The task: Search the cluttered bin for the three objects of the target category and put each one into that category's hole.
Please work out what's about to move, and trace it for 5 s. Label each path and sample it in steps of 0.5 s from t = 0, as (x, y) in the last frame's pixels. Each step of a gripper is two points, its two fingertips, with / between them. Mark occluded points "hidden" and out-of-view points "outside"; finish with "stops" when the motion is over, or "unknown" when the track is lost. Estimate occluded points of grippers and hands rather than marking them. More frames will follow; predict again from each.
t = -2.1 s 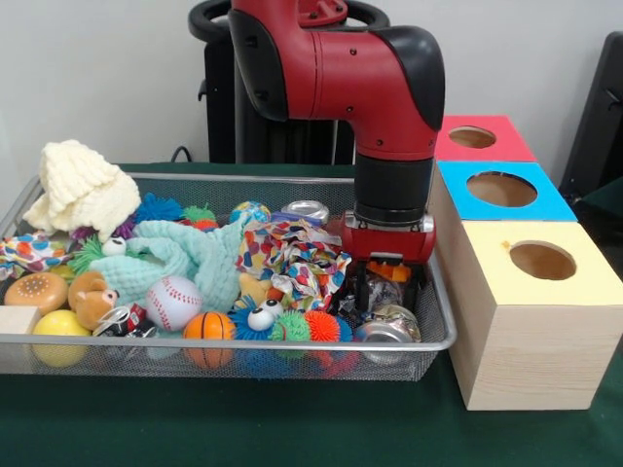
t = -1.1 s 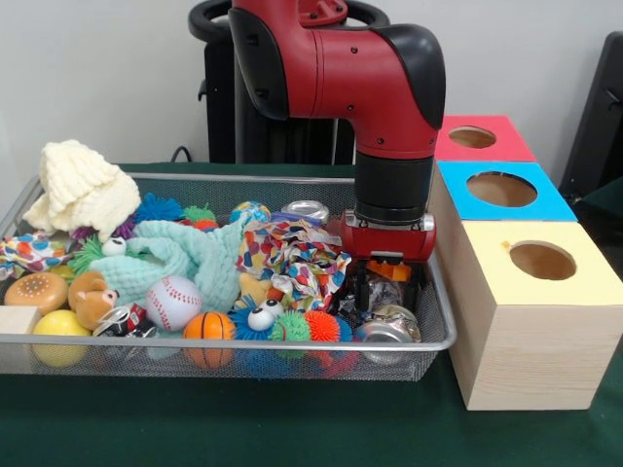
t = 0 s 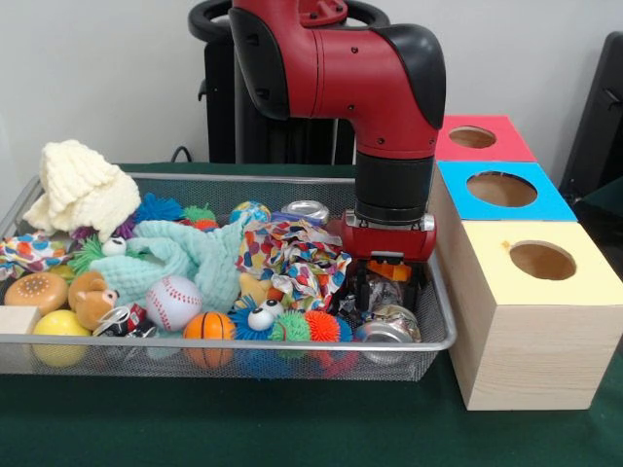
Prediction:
orange toy block: (387, 270) (387, 270) (387, 273) (386, 277) (387, 275) (388, 263) (389, 254) (389, 255) (389, 267) (388, 273) (389, 273)
gripper: (399, 309)/(365, 307) (399, 309)/(364, 307) (398, 313)/(363, 312) (397, 319)/(362, 319) (397, 318)/(363, 318) (401, 305)/(367, 305) (402, 293)/(368, 294) (402, 293)/(368, 294) (397, 307)/(364, 306) (395, 315)/(362, 314) (395, 315)/(362, 314)

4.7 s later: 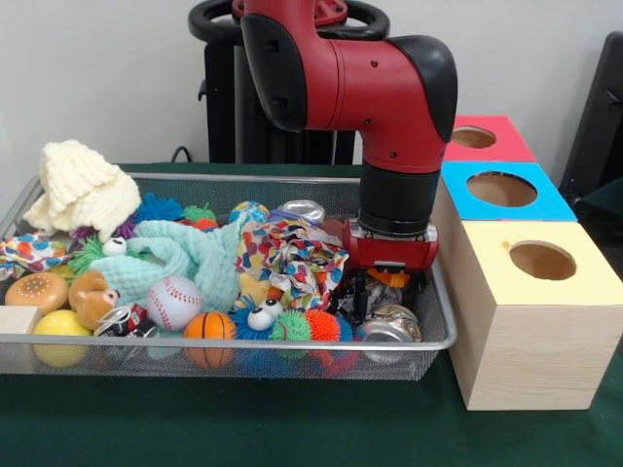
orange toy block: (388, 273) (389, 273) (391, 275) (391, 275) (391, 275) (389, 272) (387, 268) (390, 261) (389, 249) (387, 241) (387, 244)
gripper: (395, 315)/(362, 314) (395, 315)/(362, 314) (393, 319)/(367, 318) (380, 325)/(380, 325) (380, 325)/(380, 325) (371, 319)/(371, 319) (361, 311)/(361, 311) (371, 302)/(371, 302) (389, 286)/(356, 285) (373, 260)/(340, 258) (370, 278)/(338, 276)

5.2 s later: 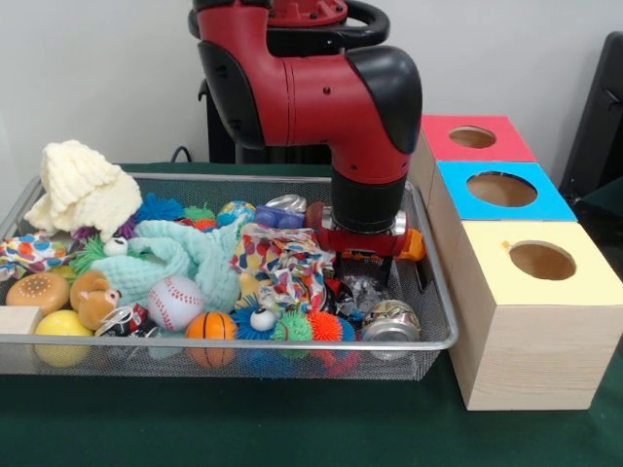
orange toy block: (387, 245) (387, 244) (387, 244) (387, 243) (387, 243) (387, 243) (387, 243) (387, 244) (386, 251) (384, 272) (390, 281)
gripper: (372, 287)/(340, 285) (372, 287)/(340, 285) (372, 287)/(340, 285) (358, 291)/(358, 291) (358, 291)/(358, 291) (358, 291)/(358, 291) (359, 289)/(359, 289) (357, 285)/(357, 285) (353, 263)/(353, 263) (357, 243)/(357, 243) (365, 272)/(365, 272)

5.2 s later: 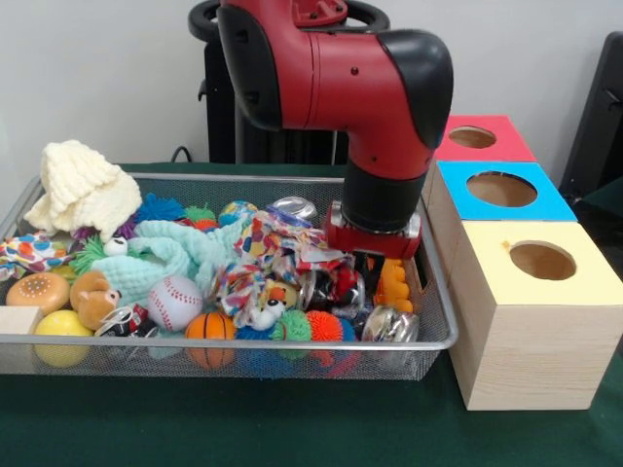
crushed black and red can: (333, 291) (337, 297) (337, 297) (336, 298) (334, 301) (334, 304) (335, 306) (331, 309) (324, 311) stops
crumpled polka-dot paper: (274, 264) (261, 264) (257, 264) (257, 264) (256, 264) (255, 265) (255, 265) (254, 265) stops
gripper: (360, 285)/(360, 285) (356, 310)/(356, 310) (356, 310)/(356, 310) (355, 310)/(355, 310) (353, 315)/(353, 315) (352, 317)/(352, 317) (352, 317)/(352, 317) (351, 318)/(351, 318) (329, 330)/(329, 330) stops

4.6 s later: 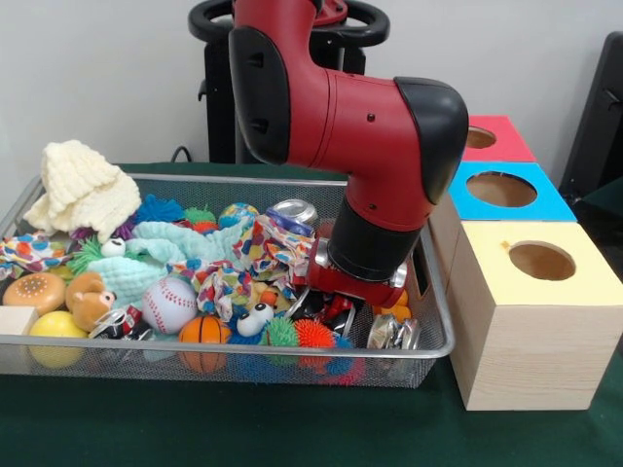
crushed black and red can: (321, 311) (321, 311) (320, 311) (320, 311) (319, 310) (321, 308) (320, 306) (316, 305) (307, 306) (287, 311) (290, 309)
crumpled polka-dot paper: (249, 267) (249, 267) (249, 267) (249, 267) (249, 267) (249, 267) (247, 266) (243, 266) (236, 265) (226, 268) (226, 268)
spiky caterpillar toy: (290, 340) (290, 340) (290, 340) (290, 340) (290, 340) (290, 340) (290, 340) (289, 340) (287, 341) (274, 347) (275, 347)
gripper: (329, 330)/(328, 330) (329, 330)/(328, 330) (329, 329)/(328, 329) (329, 329)/(328, 329) (329, 327)/(328, 327) (328, 326)/(327, 326) (325, 323)/(324, 323) (316, 319)/(310, 317) (306, 319)/(292, 315) (286, 332)/(268, 327) (287, 331)/(266, 324)

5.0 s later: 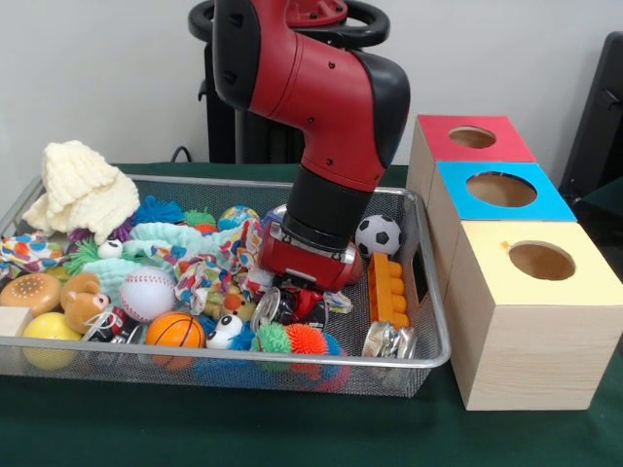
orange toy block: (387, 291) (387, 291) (387, 291) (387, 291) (387, 291) (387, 291) (387, 291) (387, 293) (387, 300) stops
crushed black and red can: (290, 309) (290, 308) (295, 307) (299, 305) (299, 303) (296, 304) (302, 311) (335, 330) (357, 346) (364, 353) (362, 352)
crushed gold and silver can: (389, 347) (389, 347) (389, 347) (389, 347) (389, 347) (389, 347) (389, 347) (388, 350) (388, 359) stops
crumpled polka-dot paper: (226, 268) (226, 268) (234, 267) (242, 265) (248, 260) (246, 257) (242, 264) (228, 273) (219, 281) (222, 283) (227, 282)
spiky caterpillar toy: (275, 347) (276, 347) (278, 347) (279, 346) (279, 346) (279, 346) (279, 348) (274, 351) (268, 360) stops
gripper: (287, 331)/(266, 324) (287, 329)/(263, 320) (291, 322)/(259, 310) (300, 313)/(269, 299) (304, 293)/(273, 277) (289, 275)/(258, 257) (289, 282)/(258, 263) (264, 369)/(232, 352) (243, 396)/(208, 382) (244, 395)/(211, 379) (250, 392)/(222, 369)

